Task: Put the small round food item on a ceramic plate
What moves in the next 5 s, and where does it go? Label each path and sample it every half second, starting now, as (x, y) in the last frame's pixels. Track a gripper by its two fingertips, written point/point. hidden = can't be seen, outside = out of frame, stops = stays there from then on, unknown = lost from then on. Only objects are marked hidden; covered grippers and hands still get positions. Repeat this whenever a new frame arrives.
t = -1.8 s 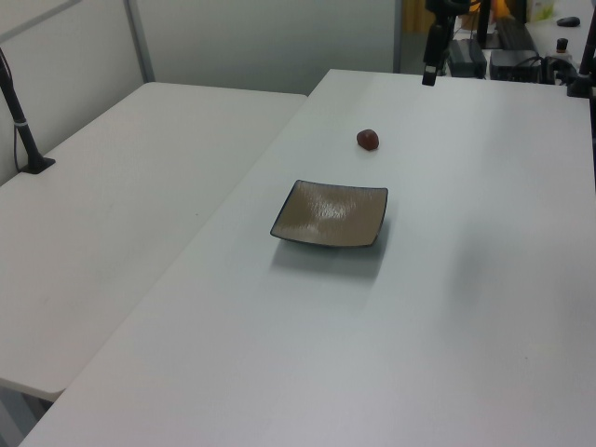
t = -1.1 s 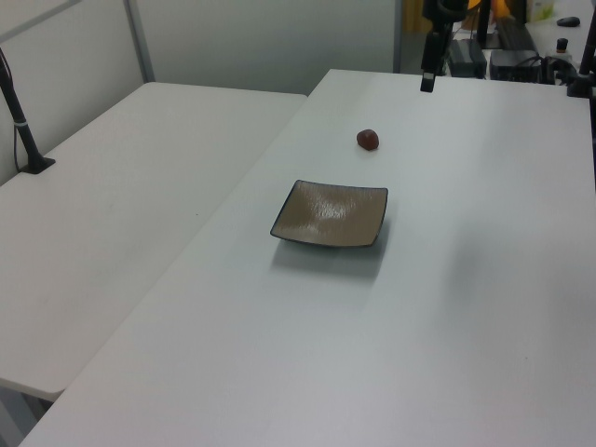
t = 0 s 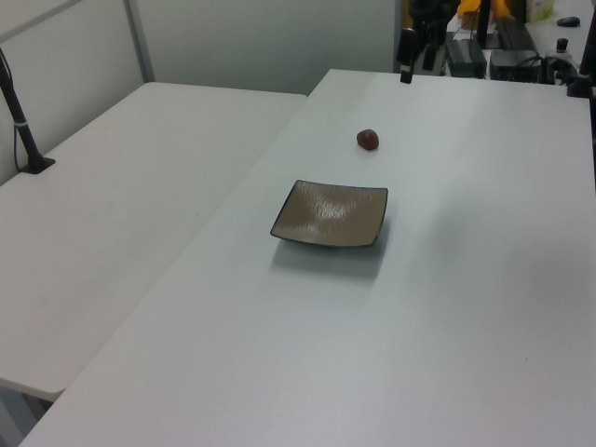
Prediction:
small round reddish-brown food item: (368, 140) (368, 140) (368, 140) (368, 140) (368, 140) (368, 140) (368, 140) (368, 140) (368, 140) (373, 124) (388, 94)
gripper: (425, 71)/(405, 82) (403, 74)/(378, 84) (386, 87)/(360, 96) (379, 101)/(354, 109) (376, 123)/(351, 131) (379, 127)/(354, 135) (379, 131)/(354, 138) (377, 133)/(355, 140) (369, 137)/(361, 140) (367, 128)/(362, 129) (389, 96)/(384, 98)

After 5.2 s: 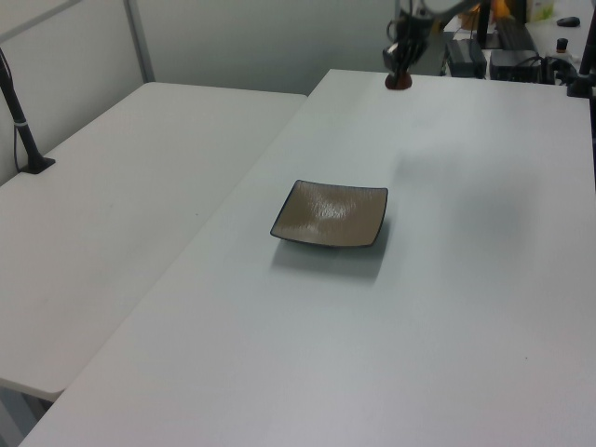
small round reddish-brown food item: (399, 80) (415, 65) (403, 111) (368, 152) (340, 190) (327, 208) (324, 222) stops
gripper: (397, 82)/(392, 84) (412, 67)/(408, 69) (399, 113)/(396, 116) (361, 153)/(359, 157) (334, 189)/(332, 194) (321, 205)/(319, 210) (318, 217)/(315, 224) (321, 203)/(311, 221) (353, 151)/(343, 167) (431, 84)/(421, 98) (458, 63)/(452, 77)

